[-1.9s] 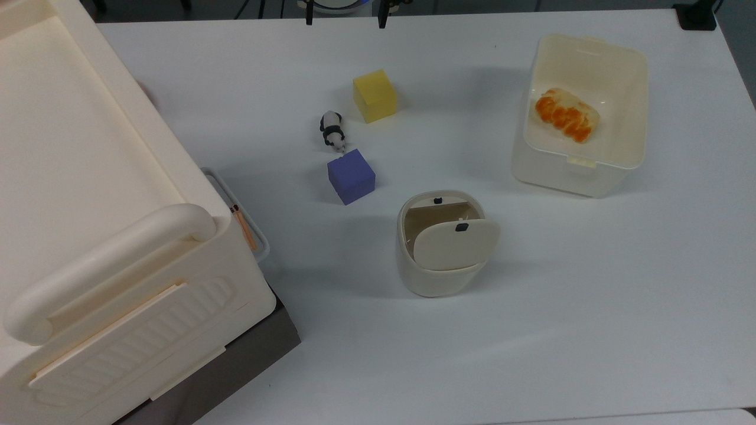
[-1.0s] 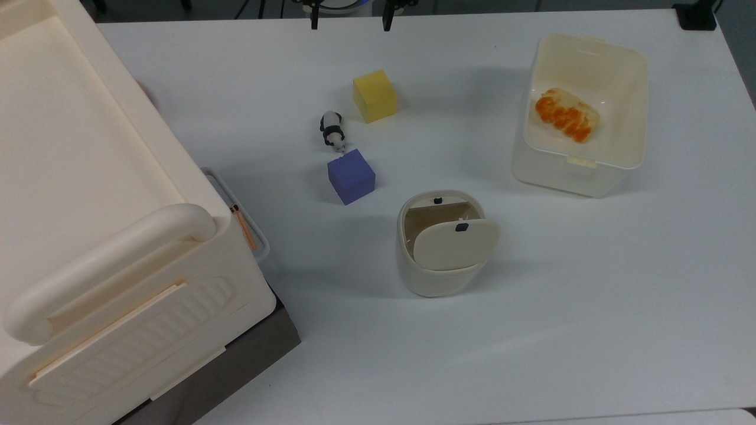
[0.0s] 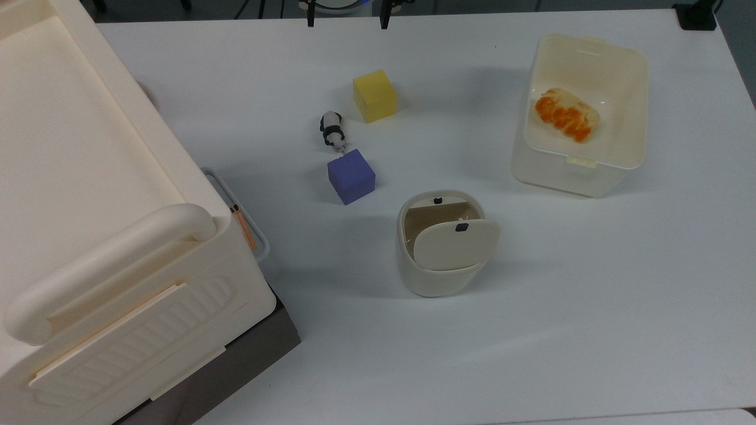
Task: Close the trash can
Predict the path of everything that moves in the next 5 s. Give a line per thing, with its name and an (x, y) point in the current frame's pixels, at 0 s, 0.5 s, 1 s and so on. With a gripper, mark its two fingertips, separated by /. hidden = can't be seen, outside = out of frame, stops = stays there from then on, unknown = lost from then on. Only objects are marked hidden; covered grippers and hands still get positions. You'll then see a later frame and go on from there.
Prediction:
gripper: (314, 25)/(380, 27) (309, 22)/(376, 26) (309, 22)/(376, 26) (310, 28)/(377, 31) (317, 58)/(383, 58) (352, 62)/(367, 61) (383, 86)/(384, 86) (395, 183)/(396, 183) (415, 210)/(415, 210) (438, 210)/(438, 209) (456, 222)/(456, 222)

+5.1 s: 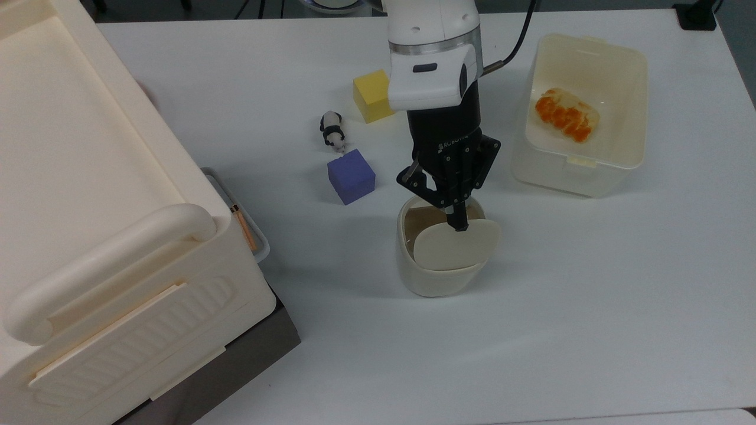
beige trash can lid: (457, 244) (457, 244) (457, 244) (457, 244) (457, 244) (457, 243) (456, 242) (456, 241) (454, 235) (452, 232) (449, 229)
gripper: (457, 226)/(458, 226) (460, 231)/(461, 231) (460, 235)/(460, 235) (463, 236)/(464, 236) (471, 236)/(471, 236) (484, 233)/(485, 232) (477, 234)/(478, 233) (465, 236)/(465, 236) (450, 233)/(450, 233) (446, 227)/(447, 227) (441, 222)/(441, 222)

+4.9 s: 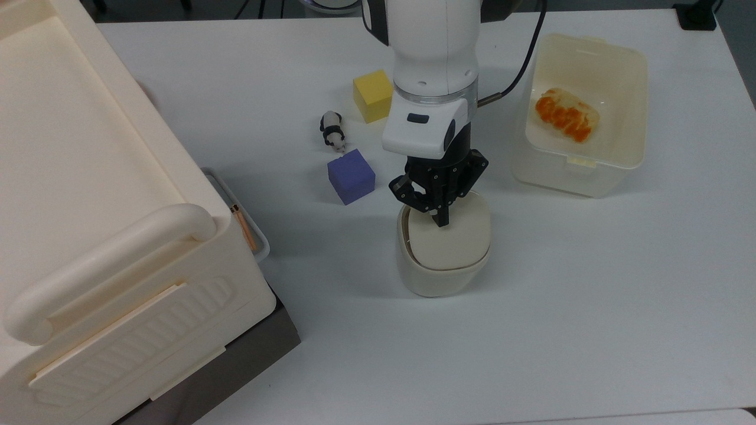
gripper: (441, 223)/(442, 223) (442, 217)/(442, 217) (442, 208)/(442, 208) (440, 206)/(441, 206) (440, 205)/(440, 205) (440, 204)/(440, 204) (445, 202)/(445, 202) (433, 170)/(433, 170) (376, 69)/(377, 69) (342, 49)/(353, 49) (315, 29)/(371, 29)

